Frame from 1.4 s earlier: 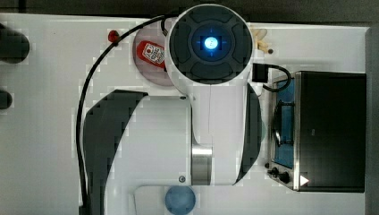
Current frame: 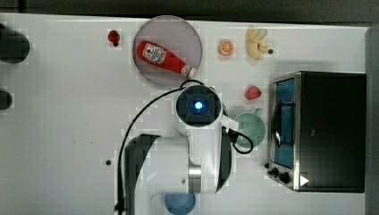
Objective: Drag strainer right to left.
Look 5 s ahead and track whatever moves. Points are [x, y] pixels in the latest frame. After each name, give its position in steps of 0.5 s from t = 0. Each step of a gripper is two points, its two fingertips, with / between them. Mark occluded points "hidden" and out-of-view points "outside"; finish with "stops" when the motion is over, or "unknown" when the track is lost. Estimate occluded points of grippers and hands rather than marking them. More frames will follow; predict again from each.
green oval strainer: [200, 134] [200, 134] [198, 134] [195, 133] [188, 130] [164, 130] [135, 131] [115, 130] [101, 128] [82, 127] [77, 127]
gripper: [201, 147]/[189, 119] [199, 139]/[195, 113] [189, 138]/[186, 114] [186, 144]/[185, 121] [175, 140]/[175, 116] [150, 144]/[150, 121] [121, 143]/[120, 119] [102, 143]/[101, 120] [89, 143]/[89, 119] [77, 139]/[78, 115] [68, 139]/[69, 116]

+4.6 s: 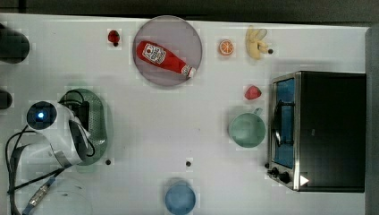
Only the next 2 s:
gripper: [75, 139]/[77, 115] [68, 139]/[68, 116] [65, 146]/[59, 122] [99, 110]/[80, 77] [269, 116]/[250, 79]

